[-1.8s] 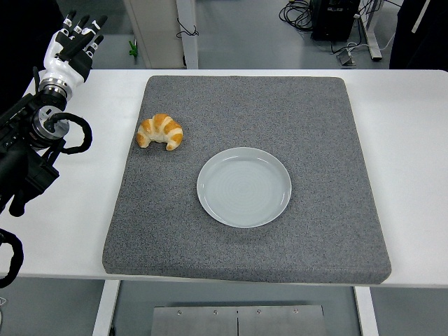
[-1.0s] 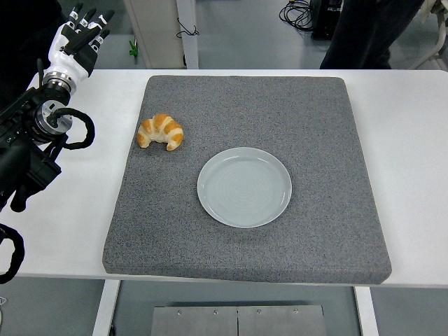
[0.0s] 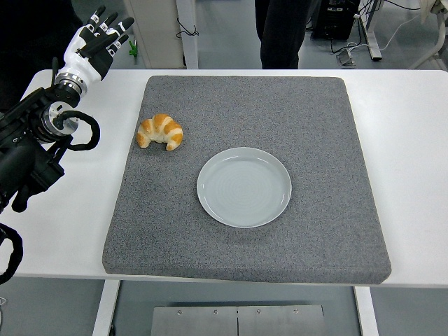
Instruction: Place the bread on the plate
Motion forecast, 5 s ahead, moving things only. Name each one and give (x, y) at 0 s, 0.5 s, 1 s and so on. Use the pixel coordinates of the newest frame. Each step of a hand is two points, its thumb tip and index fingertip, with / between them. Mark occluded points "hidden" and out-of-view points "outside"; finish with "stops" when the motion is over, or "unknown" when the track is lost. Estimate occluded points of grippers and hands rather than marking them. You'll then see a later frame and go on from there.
black and white robot hand: (119, 34)/(133, 19) (129, 33)/(115, 8) (137, 43)/(109, 6) (146, 70)/(129, 16) (155, 93)/(155, 33) (156, 115)/(170, 54) (155, 136)/(175, 79) (152, 140)/(172, 84) (155, 143)/(174, 88) (156, 140)/(174, 86) (160, 143)/(178, 102)

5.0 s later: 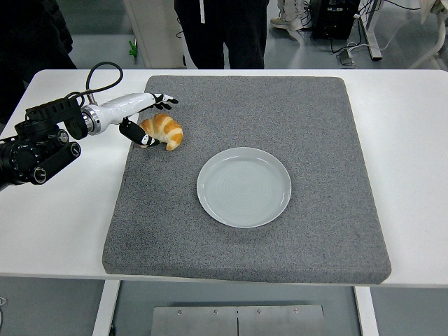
golden croissant: (160, 132) (163, 130) (161, 131) (158, 114) (183, 86) (215, 100) (242, 118) (248, 145) (245, 166) (240, 176) (237, 183)
black and white robot hand: (160, 143)/(178, 102) (167, 144)/(185, 110) (166, 144)/(181, 123) (165, 126)/(178, 105) (189, 99)/(205, 76) (219, 115)/(240, 92) (244, 133)/(269, 112) (250, 158)/(277, 140) (247, 178)/(275, 163) (242, 187)/(269, 173) (240, 194)/(266, 180)

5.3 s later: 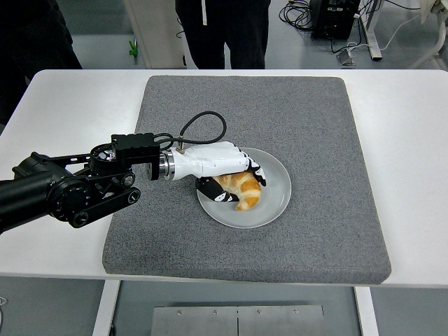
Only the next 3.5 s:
black and white robot hand: (239, 199)/(265, 186) (235, 200)/(273, 173) (222, 199)/(272, 151) (230, 141)/(264, 69) (225, 79)/(230, 16) (207, 37)/(188, 0) (182, 21)/(151, 0) (176, 20)/(141, 0)

